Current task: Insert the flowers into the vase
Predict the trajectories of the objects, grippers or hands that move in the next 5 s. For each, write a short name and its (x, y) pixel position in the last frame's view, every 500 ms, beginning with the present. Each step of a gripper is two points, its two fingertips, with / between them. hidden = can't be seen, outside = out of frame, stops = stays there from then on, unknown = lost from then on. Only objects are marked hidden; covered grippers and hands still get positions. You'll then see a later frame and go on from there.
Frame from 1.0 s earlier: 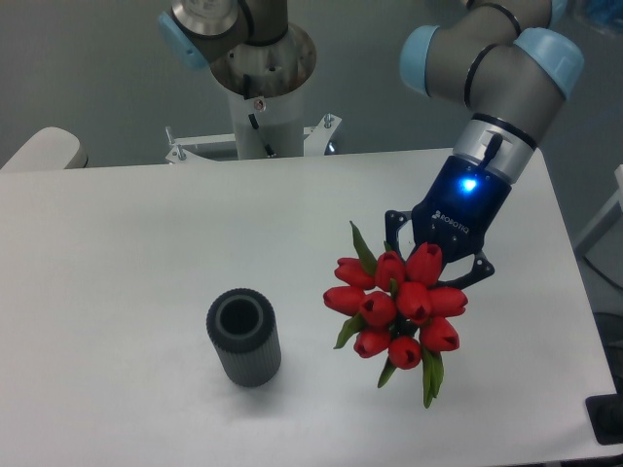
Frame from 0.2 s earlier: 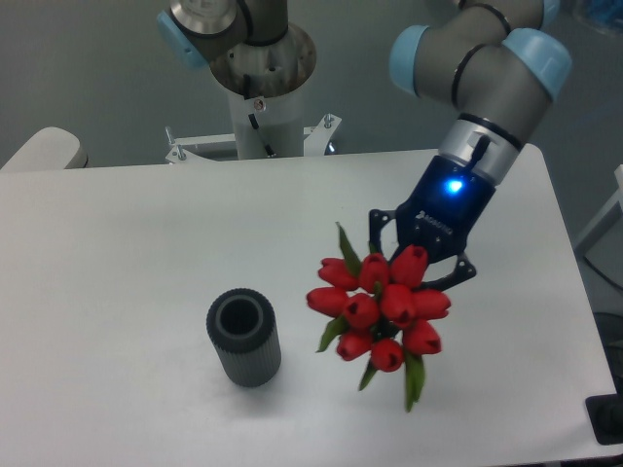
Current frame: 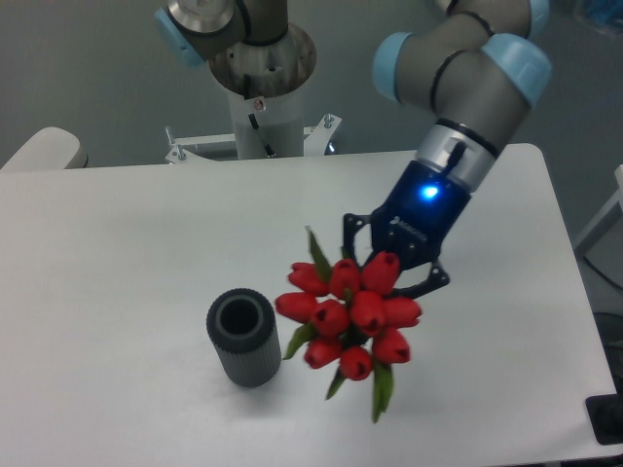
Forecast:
bouquet of red tulips: (349, 318) (298, 313) (258, 280) (219, 236) (204, 221) (213, 228) (216, 236) (229, 248) (240, 271) (245, 287) (249, 305)
gripper: (364, 319)/(352, 311) (311, 327)/(297, 317) (273, 307)/(261, 295) (220, 274)/(210, 261) (206, 271)/(198, 258) (219, 274)/(210, 262) (214, 278)/(206, 266) (230, 284)/(222, 273) (239, 304)/(231, 292) (247, 319)/(235, 303) (274, 335)/(236, 282)

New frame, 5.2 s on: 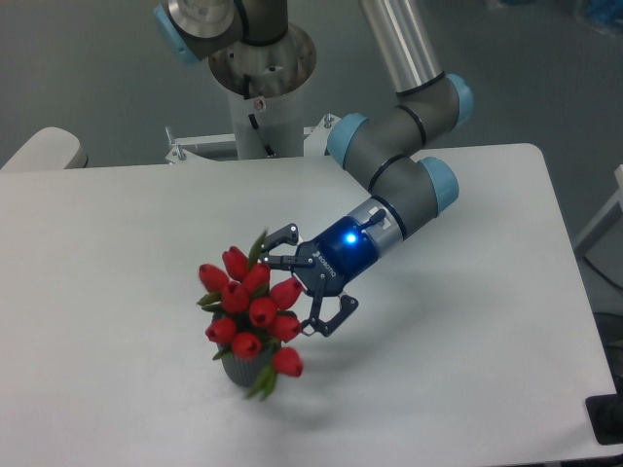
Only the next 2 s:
bouquet of red tulips: (251, 313) (239, 309) stops
gripper: (285, 338)/(245, 286) (287, 338)/(248, 287) (317, 325)/(274, 281) (374, 293)/(325, 260) (495, 287)/(438, 261)

